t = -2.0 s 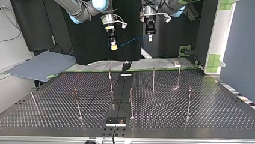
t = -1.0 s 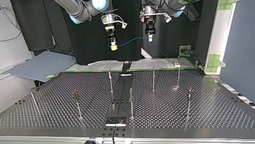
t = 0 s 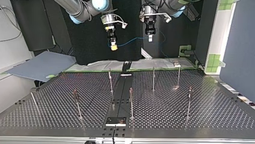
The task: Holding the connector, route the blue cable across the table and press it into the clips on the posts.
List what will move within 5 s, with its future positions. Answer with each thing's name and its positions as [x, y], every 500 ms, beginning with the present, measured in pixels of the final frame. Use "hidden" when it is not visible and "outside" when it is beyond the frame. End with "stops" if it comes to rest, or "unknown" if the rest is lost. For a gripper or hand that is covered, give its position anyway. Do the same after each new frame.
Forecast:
robot's right gripper: [115, 48] [115, 48] [115, 48] [115, 48] [115, 48] [115, 48] [115, 48] [115, 48] [115, 48] [115, 48] [121, 46]

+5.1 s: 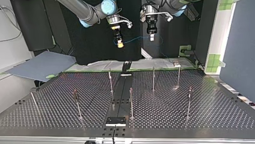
blue cable with connector: [148, 37] [144, 39] [154, 40] [161, 46] [166, 52] [171, 58] [175, 67] [179, 72] [183, 77] [184, 81] [184, 82]
robot's left gripper: [152, 40] [152, 40] [159, 44] [170, 50] [178, 57] [187, 62] [192, 71] [201, 82] [205, 90] [209, 95] [208, 98]
robot's right gripper: [121, 45] [121, 43] [129, 51] [134, 60] [139, 67] [143, 74] [146, 83] [149, 88] [154, 90] [154, 94] [152, 96]

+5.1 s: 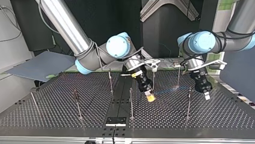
robot's left gripper: [208, 99] [203, 99] [205, 99] [201, 95] [198, 90] [197, 78] [197, 77] [191, 76] [180, 80] [175, 88] [176, 95]
robot's right gripper: [152, 96] [148, 98] [149, 99] [150, 94] [149, 93] [148, 93] [147, 94] [147, 95] [146, 97] [145, 97] [144, 98]

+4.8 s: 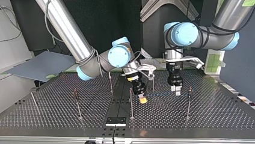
blue cable with connector: [182, 84] [182, 84] [182, 84] [182, 84] [181, 83] [179, 80] [178, 79] [178, 79] [178, 80] [177, 80] [177, 82]
robot's left gripper: [176, 93] [174, 97] [174, 96] [174, 94] [173, 84] [171, 74] [166, 70] [165, 70] [163, 70] [164, 77] [164, 82]
robot's right gripper: [144, 98] [144, 98] [144, 98] [144, 97] [141, 90] [140, 79] [137, 71] [135, 71] [135, 70] [132, 74] [130, 79]

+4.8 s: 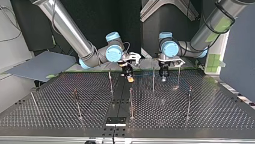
blue cable with connector: [177, 81] [176, 82] [175, 83] [175, 82] [174, 81] [174, 80] [173, 81] stops
robot's left gripper: [164, 81] [165, 84] [164, 82] [165, 75] [161, 70] [155, 68] [149, 67] [143, 71] [140, 77] stops
robot's right gripper: [131, 77] [128, 80] [128, 80] [128, 80] [128, 79] [127, 80] [124, 81] stops

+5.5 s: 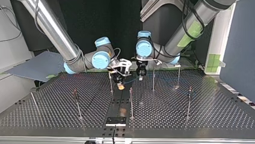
blue cable with connector: [171, 81] [172, 78] [172, 73] [172, 72] [170, 72] [169, 73] [168, 78] [167, 85] [166, 89] [163, 88] [161, 87]
robot's left gripper: [141, 80] [144, 83] [147, 86] [150, 94] [148, 94] [145, 94] [145, 100] [147, 109] [150, 111] [147, 106] [145, 99]
robot's right gripper: [122, 85] [119, 87] [116, 88] [112, 92] [110, 90] [111, 89] [108, 92] [103, 95] [100, 97] [98, 99] [93, 101]

